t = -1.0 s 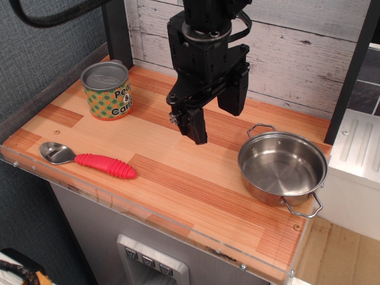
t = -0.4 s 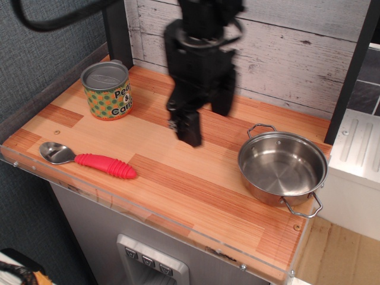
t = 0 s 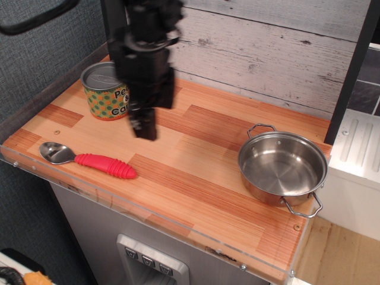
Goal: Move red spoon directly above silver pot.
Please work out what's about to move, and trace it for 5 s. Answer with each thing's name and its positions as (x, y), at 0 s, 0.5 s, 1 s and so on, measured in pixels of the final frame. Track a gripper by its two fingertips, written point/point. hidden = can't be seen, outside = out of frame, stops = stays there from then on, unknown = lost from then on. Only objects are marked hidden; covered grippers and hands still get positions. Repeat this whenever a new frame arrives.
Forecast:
red-handled spoon: (88, 161) (88, 161) (88, 161) (91, 159) (93, 157) (110, 140) (127, 122) (178, 102) (213, 101) (229, 108) (235, 114)
black robot gripper: (149, 139)/(166, 107) (118, 152)/(136, 122) (91, 163)/(108, 134) (93, 167)/(106, 143) (95, 171)/(104, 151) (113, 151)/(121, 134) (132, 132)/(137, 116) (181, 114)/(184, 98) (216, 112)/(217, 97) (230, 120)/(231, 105) (235, 127)/(236, 110)

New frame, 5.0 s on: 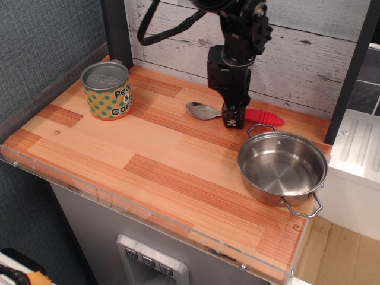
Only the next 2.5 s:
black robot gripper: (235, 127)/(236, 110) (216, 112)/(226, 91) (198, 97)/(216, 71) (138, 93)/(169, 72) (64, 95)/(105, 78) (25, 113)/(69, 96)

